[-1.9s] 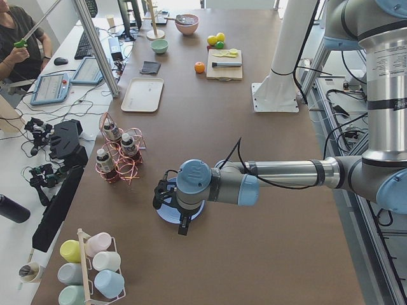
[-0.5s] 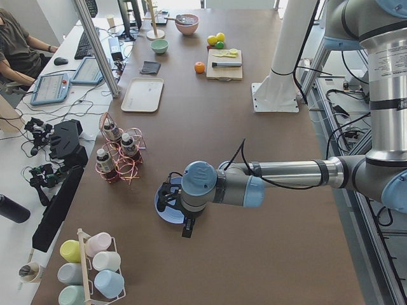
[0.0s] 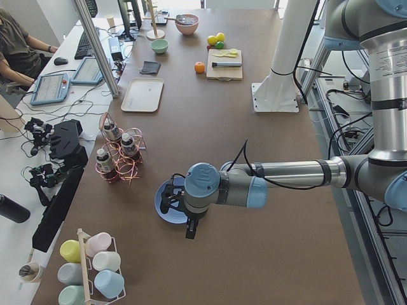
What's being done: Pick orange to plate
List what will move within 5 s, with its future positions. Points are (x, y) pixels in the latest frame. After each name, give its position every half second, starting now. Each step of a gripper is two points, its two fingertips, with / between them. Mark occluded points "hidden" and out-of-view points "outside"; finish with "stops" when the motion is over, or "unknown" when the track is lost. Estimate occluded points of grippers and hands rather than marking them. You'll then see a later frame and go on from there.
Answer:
left gripper: (189, 238)/(191, 233) (192, 239)/(194, 234) (194, 238)/(196, 233) (196, 237)/(197, 232) (194, 237)/(195, 232) (188, 237)/(189, 232) (181, 237)/(182, 232) (176, 236)/(177, 231) (170, 235)/(172, 229) stops

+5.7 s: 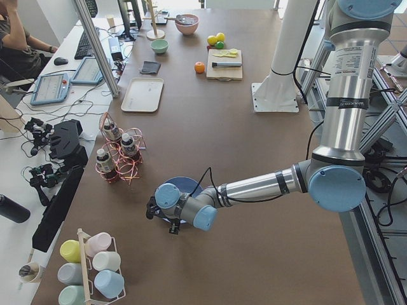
blue plate: (179, 200) (180, 199) (180, 188) (178, 159) (176, 130) (183, 108) (195, 95) (199, 92) stops
left gripper: (174, 234)/(175, 228) (174, 233)/(174, 228) (174, 220)/(174, 217) (174, 186)/(175, 183) (174, 152)/(175, 149) (186, 127)/(186, 125) (200, 112)/(200, 109) (205, 109)/(205, 106) stops
right gripper: outside outside outside outside (195, 17)/(195, 13) (195, 26)/(194, 23) (195, 41)/(194, 37) (195, 54)/(194, 49) (196, 63)/(195, 57) (198, 66)/(197, 61) (198, 67)/(197, 62)

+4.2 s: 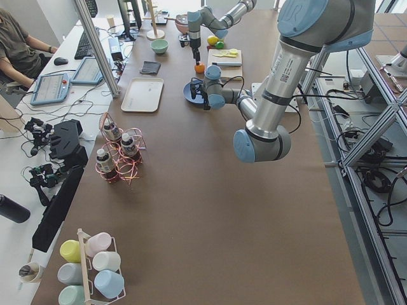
orange: (200, 67) (199, 67) (198, 66) (198, 68) (200, 78) (202, 88) stops
left gripper: (207, 110)/(207, 106) (207, 110)/(207, 107) (207, 111)/(207, 107) (204, 113)/(204, 109) (192, 120)/(193, 116) (182, 126)/(182, 122) (181, 126)/(181, 122) (179, 130)/(179, 126) (171, 151)/(167, 148) (163, 173)/(156, 171) (162, 196)/(155, 194)
right gripper: (198, 66)/(197, 61) (198, 67)/(197, 61) (199, 67)/(198, 62) (200, 70)/(198, 65) (202, 81)/(201, 75) (203, 90)/(203, 84) (201, 89)/(201, 83) (199, 83)/(198, 77) (194, 53)/(194, 49) (190, 24)/(189, 20) (188, 8)/(187, 4)

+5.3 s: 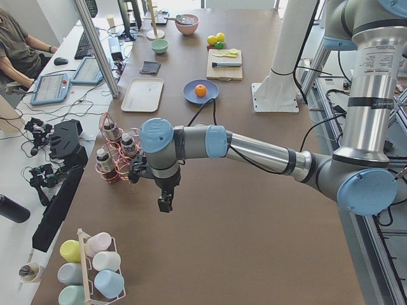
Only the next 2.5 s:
left gripper: (167, 212)/(163, 210) (170, 217)/(167, 213) (174, 221)/(172, 217) (176, 224)/(175, 220) stops

